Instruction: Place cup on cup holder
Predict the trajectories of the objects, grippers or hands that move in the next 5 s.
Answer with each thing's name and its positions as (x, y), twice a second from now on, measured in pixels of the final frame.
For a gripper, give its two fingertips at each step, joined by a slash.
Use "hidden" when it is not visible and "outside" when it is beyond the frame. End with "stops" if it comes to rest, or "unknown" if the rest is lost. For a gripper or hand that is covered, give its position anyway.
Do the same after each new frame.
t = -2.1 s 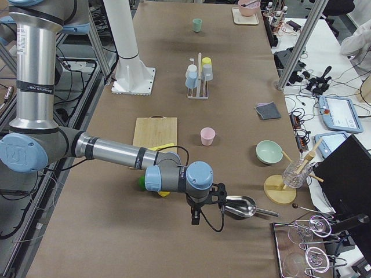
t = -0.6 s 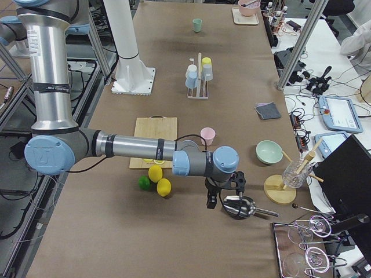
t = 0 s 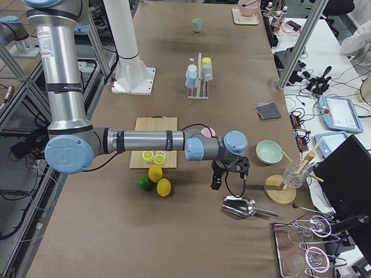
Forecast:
robot's left gripper: outside outside outside (215, 2)/(215, 8) (216, 10)/(216, 15) (215, 16)/(213, 21) (212, 19)/(210, 24) (208, 23)/(206, 27) (205, 26)/(202, 30) (203, 26)/(200, 30) (201, 25)/(198, 30)
robot's right gripper: (215, 169)/(213, 186) (216, 156)/(214, 172) (219, 147)/(218, 162) (223, 140)/(222, 154) (226, 135)/(225, 149) (225, 133)/(224, 146) (222, 133)/(221, 146) (220, 133)/(220, 146) (218, 132)/(218, 145) (215, 133)/(216, 147) (214, 133)/(214, 146)

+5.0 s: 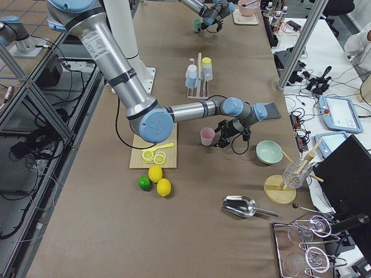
pink cup: (208, 136) (208, 136) (207, 136) (207, 136) (207, 136) (208, 136) (209, 136) (212, 135) (216, 135) (220, 135) (224, 134)
green cup: (197, 25) (197, 25) (197, 25) (197, 25) (197, 25) (196, 25) (196, 25) (196, 24) (198, 20) (201, 14) (205, 8)
robot's left gripper: (201, 25)/(198, 30) (199, 25)/(197, 30) (197, 25)/(195, 30) (197, 25)/(195, 30) (196, 25)/(194, 29) (196, 25)/(194, 29) (195, 25)/(194, 29) (195, 25)/(194, 29) (197, 22)/(195, 26) (199, 16)/(197, 19) (204, 11)/(203, 14)
robot's right gripper: (214, 133)/(214, 146) (211, 134)/(211, 146) (209, 134)/(209, 146) (207, 135)/(207, 147) (206, 135)/(205, 146) (205, 136)/(205, 145) (208, 135)/(207, 145) (212, 135)/(212, 145) (217, 134)/(219, 145) (222, 131)/(225, 141) (224, 130)/(228, 141)

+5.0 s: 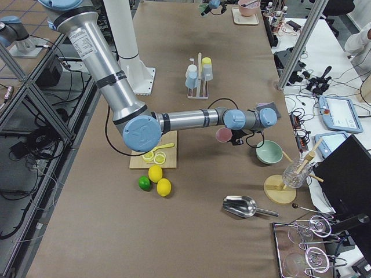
pink cup: (224, 134) hidden hidden hidden hidden hidden hidden hidden (214, 108) (209, 93) (209, 83)
green cup: (205, 8) hidden hidden hidden hidden hidden hidden hidden (216, 21) (213, 24) (209, 28)
robot's left gripper: (205, 11)/(203, 14) (212, 8)/(210, 12) (221, 2)/(219, 7) outside/(230, 3) outside/(234, 1) outside/(222, 2) (221, 5)/(219, 10) (222, 16)/(219, 19) (224, 21)/(221, 22) (223, 23)/(218, 23) (213, 30)/(206, 30)
robot's right gripper: (224, 130)/(228, 141) (223, 127)/(227, 138) (225, 125)/(231, 134) (232, 129)/(240, 138) (231, 128)/(240, 136) (227, 131)/(237, 138) (226, 124)/(236, 131) (217, 111)/(226, 118) (207, 102)/(215, 108) (204, 87)/(210, 90) (203, 73)/(209, 74)

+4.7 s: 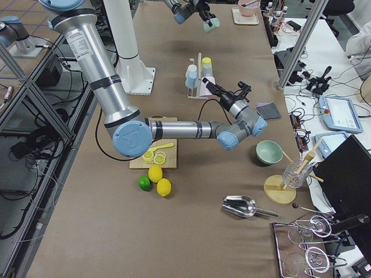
pink cup: (208, 86) (210, 81) (212, 75) (212, 70) (211, 66) (212, 63) (215, 61) (217, 58) stops
green cup: (212, 25) (206, 30) (200, 35) (197, 39) (196, 43) (196, 46) (196, 48) (194, 50) stops
robot's left gripper: (218, 27)/(213, 26) (208, 33)/(200, 33) (206, 35)/(198, 36) (204, 39)/(196, 40) (203, 42)/(195, 44) (204, 46)/(196, 48) (204, 47)/(196, 50) (202, 49)/(193, 52) stops
robot's right gripper: (204, 79)/(210, 82) (203, 71)/(209, 70) (206, 70)/(212, 67) (212, 65)/(219, 61) (208, 62)/(214, 57) (209, 58)/(216, 53) (208, 60)/(217, 54) (210, 56)/(219, 50) (214, 53)/(222, 49) (216, 53)/(225, 50) (216, 55)/(224, 52)

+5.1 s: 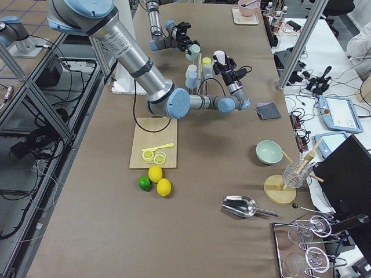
pink cup: (220, 60) (215, 64) (212, 65) (211, 67) (208, 74) (207, 80) stops
green cup: (193, 53) (194, 52) (194, 52) (194, 53) (194, 53) (193, 55) (192, 59) (191, 63) stops
robot's left gripper: (200, 52)/(192, 54) (201, 51)/(192, 54) (201, 51)/(192, 54) (201, 52)/(192, 55) (201, 53)/(192, 55) (201, 53)/(192, 56) (201, 51)/(190, 55) (202, 48)/(190, 51) (209, 33)/(197, 37) (226, 25)/(215, 32) (241, 22)/(233, 32)
robot's right gripper: (214, 55)/(223, 53) (209, 60)/(217, 57) (206, 61)/(214, 58) (206, 61)/(213, 59) (205, 61)/(215, 58) (206, 62)/(217, 58) (211, 57)/(222, 54) (208, 57)/(219, 55) (198, 57)/(208, 57) (186, 55)/(194, 61) (188, 64)/(196, 76)

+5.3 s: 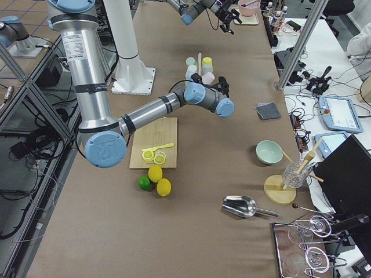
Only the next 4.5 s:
robot's left gripper: (242, 24)/(235, 34) (239, 19)/(233, 28) (231, 8)/(227, 16) (219, 2)/(219, 8) outside/(212, 2) stops
robot's right gripper: (192, 77)/(198, 91) (193, 95)/(194, 112) (190, 106)/(189, 123) (186, 122)/(184, 139) (187, 141)/(187, 158) (186, 152)/(186, 169) (190, 165)/(191, 183) (199, 167)/(199, 186) (202, 169)/(200, 189) (210, 172)/(208, 192)

